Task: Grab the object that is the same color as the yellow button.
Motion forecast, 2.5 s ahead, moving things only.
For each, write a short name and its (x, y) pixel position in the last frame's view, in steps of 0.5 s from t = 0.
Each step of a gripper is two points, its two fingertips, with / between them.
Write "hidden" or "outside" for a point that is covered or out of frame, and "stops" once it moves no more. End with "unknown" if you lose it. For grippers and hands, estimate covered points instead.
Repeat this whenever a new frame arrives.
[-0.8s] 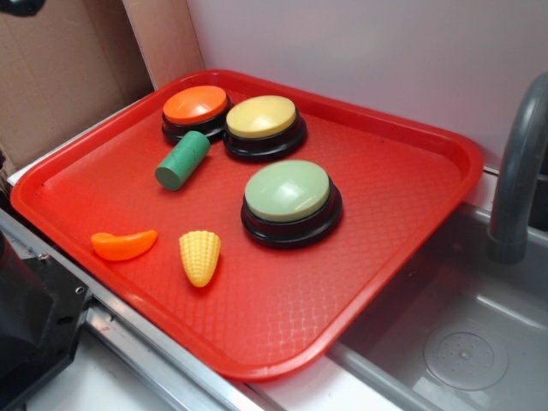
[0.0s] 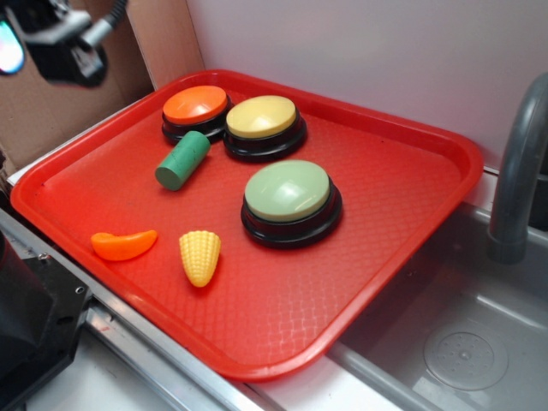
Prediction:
yellow toy corn: (200, 256) (200, 256) (200, 256) (193, 239) (183, 211) (172, 183)
robot's right gripper: (27, 81)/(88, 89) (107, 189)/(177, 194) (167, 268)/(234, 273) (186, 292)/(251, 295) (190, 293)/(231, 296) (168, 226)/(208, 230)

